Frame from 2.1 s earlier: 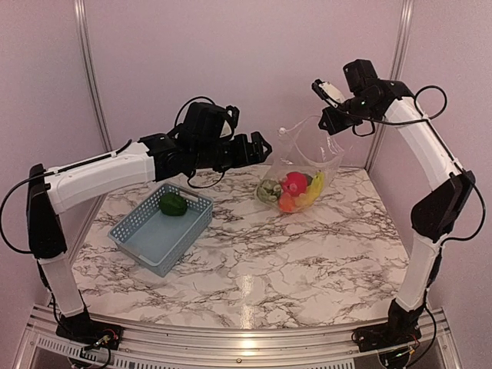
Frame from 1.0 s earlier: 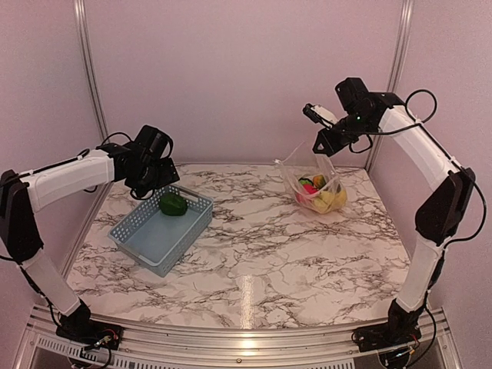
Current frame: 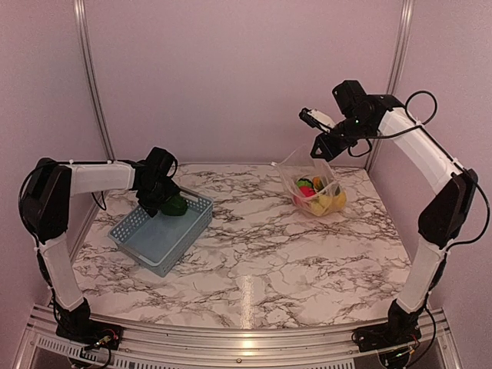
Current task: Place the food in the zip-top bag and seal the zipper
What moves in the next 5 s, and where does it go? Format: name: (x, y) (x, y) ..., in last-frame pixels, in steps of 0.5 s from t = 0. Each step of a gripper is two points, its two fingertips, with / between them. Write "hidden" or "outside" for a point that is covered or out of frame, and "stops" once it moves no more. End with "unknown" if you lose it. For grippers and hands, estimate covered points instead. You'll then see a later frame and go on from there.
green bell pepper: (173, 204) (173, 205) (174, 207) (169, 213) (161, 221) (158, 224) stops
clear zip-top bag: (311, 181) (311, 182) (311, 183) (309, 185) (307, 187) stops
yellow bananas: (322, 204) (322, 204) (322, 205) (320, 206) (317, 208) stops
robot's left gripper: (156, 210)/(172, 194) (159, 209)/(174, 193) (161, 207)/(175, 192) (154, 213)/(172, 200) (144, 212)/(170, 201) (139, 212)/(165, 202) (145, 210)/(171, 212) (143, 215)/(166, 219) (146, 216)/(167, 219) (146, 213)/(167, 217) (147, 219)/(167, 223)
robot's right gripper: (312, 156)/(312, 156) (313, 158)/(313, 158) (312, 159)/(312, 159) (311, 160)/(311, 160) (308, 162)/(308, 162) (305, 165)/(305, 165) stops

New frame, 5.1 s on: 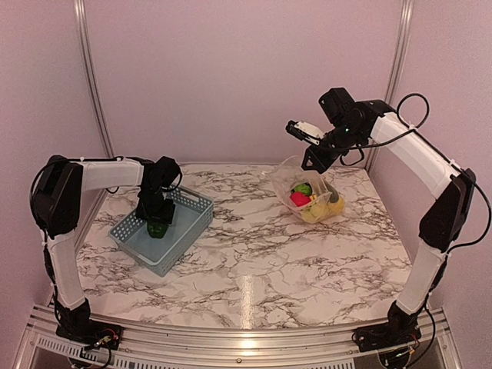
green bell pepper: (158, 224) (163, 192) (203, 164) (240, 154) (256, 170) (263, 173) (264, 180) (266, 197) (265, 200) (262, 213) (262, 213)
clear zip-top bag: (304, 190) (304, 188) (281, 193) (262, 198) (263, 196) (265, 192) (265, 192) (264, 193) (261, 196) (264, 209) (264, 209)
yellow bananas: (314, 211) (313, 210) (287, 213) (267, 216) (267, 215) (267, 214) (267, 214) (267, 214) (268, 221) (278, 232) (278, 232)
red apple: (300, 201) (299, 200) (271, 205) (248, 210) (248, 209) (248, 209) (248, 208) (248, 208) (247, 217) (247, 238) (247, 238)
small striped green melon: (302, 191) (301, 191) (273, 196) (251, 200) (251, 200) (251, 200) (251, 200) (251, 200) (246, 208) (228, 234) (228, 234)
robot's left gripper: (148, 219)/(167, 223) (153, 190)/(171, 190) (195, 154)/(213, 150) (235, 148)/(251, 147) (238, 166)/(258, 166) (252, 171)/(272, 168) (245, 179)/(274, 170) (235, 143)/(268, 138) (193, 157)/(219, 169) (206, 180)/(216, 201) (228, 201)/(233, 222)
robot's right gripper: (303, 168)/(303, 168) (303, 166)/(303, 166) (273, 163)/(273, 163) (266, 157)/(266, 157) (268, 156)/(268, 156) (270, 154)/(270, 154) (270, 154)/(270, 154) (270, 153)/(270, 153) (267, 164)/(267, 164) (266, 169)/(266, 169) (267, 170)/(267, 170)

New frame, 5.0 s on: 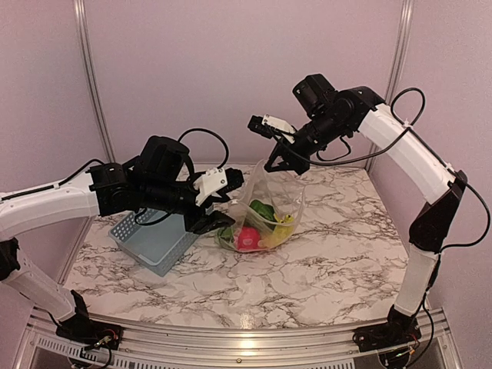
green bell pepper: (262, 213) (263, 214) (264, 217) (260, 215) (255, 213) (254, 214) (254, 214) (254, 213) (253, 213) (249, 215) (248, 216)
clear zip-top bag: (264, 209) (264, 209) (264, 210) (260, 209) (255, 209) (255, 210) (254, 209) (255, 208) (255, 210) (251, 214) (250, 214)
yellow bananas: (278, 232) (278, 232) (280, 233) (278, 227) (277, 220) (278, 218) (277, 218) (276, 216) (275, 214) (271, 217) (271, 217)
red apple: (247, 238) (248, 239) (248, 240) (244, 235) (241, 233) (242, 238) (240, 236) (239, 234) (238, 235) (235, 237) (234, 239)
small striped green melon: (228, 234) (228, 235) (229, 236) (227, 236) (226, 241) (226, 250) (225, 249) (225, 248) (224, 251) (218, 253) (219, 255)
robot's left gripper: (228, 201)/(233, 222) (238, 206)/(239, 209) (238, 204)/(238, 204) (235, 201)/(235, 201) (226, 192)/(226, 192) (225, 191)/(233, 202) (230, 186)/(235, 191) (230, 186)/(230, 186) stops
robot's right gripper: (267, 170)/(267, 170) (268, 172)/(268, 171) (298, 170)/(297, 158) (293, 211)/(287, 193) (287, 187)/(287, 187) (291, 186)/(291, 186) (290, 186)/(290, 186) (289, 185)/(289, 184) (264, 165)/(263, 152) (233, 183)/(230, 169) (226, 176)/(224, 162)

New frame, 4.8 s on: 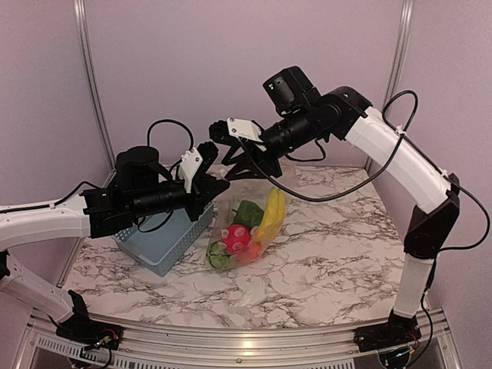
robot's left gripper: (228, 185)/(228, 185) (227, 189)/(227, 189) (227, 188)/(227, 188) (227, 188)/(227, 188) (222, 184)/(225, 188) (220, 181)/(223, 184) (222, 183)/(222, 183) (222, 183)/(222, 183) (222, 182)/(222, 182) (216, 182)/(216, 182) (209, 181)/(209, 181)
robot's right gripper: (227, 178)/(225, 164) (226, 176)/(224, 165) (227, 182)/(226, 176) (226, 180)/(225, 176) (226, 178)/(226, 176) (228, 179)/(228, 177) (228, 182)/(227, 175) (228, 182)/(227, 175) (227, 178)/(227, 177) (246, 174)/(246, 172) (272, 172)/(272, 170)

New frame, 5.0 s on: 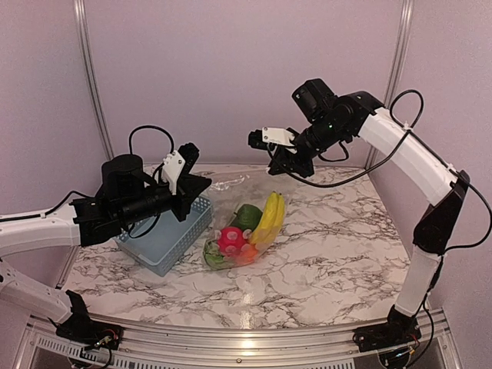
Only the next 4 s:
green bell pepper: (247, 219) (247, 219) (247, 219) (253, 219) (270, 188) (273, 198) (285, 228) (287, 231) (287, 231)
clear zip-top bag: (248, 217) (248, 216) (248, 216) (253, 216) (268, 184) (272, 199) (278, 241) (279, 246) (279, 246)
yellow bananas: (269, 219) (269, 219) (269, 219) (275, 218) (285, 189) (291, 204) (299, 244) (300, 249) (300, 249)
red apple: (231, 241) (231, 241) (231, 241) (237, 239) (251, 203) (256, 211) (260, 235) stops
small striped green melon: (217, 254) (217, 254) (217, 254) (222, 254) (238, 218) (242, 208) (246, 214) stops
robot's left gripper: (209, 181)/(209, 181) (207, 180)/(207, 180) (207, 180)/(207, 180) (214, 181)/(214, 181) (238, 145)/(238, 145) (230, 190)/(232, 192) (196, 161)/(217, 179) (155, 135)/(188, 135) (149, 144)/(182, 143)
robot's right gripper: (273, 172)/(273, 170) (290, 171)/(290, 170) (298, 173)/(298, 172) (304, 171)/(304, 170) (313, 145)/(313, 144) (321, 185)/(321, 182) (321, 180)/(324, 159) (347, 135)/(367, 125) (356, 139)/(381, 135)

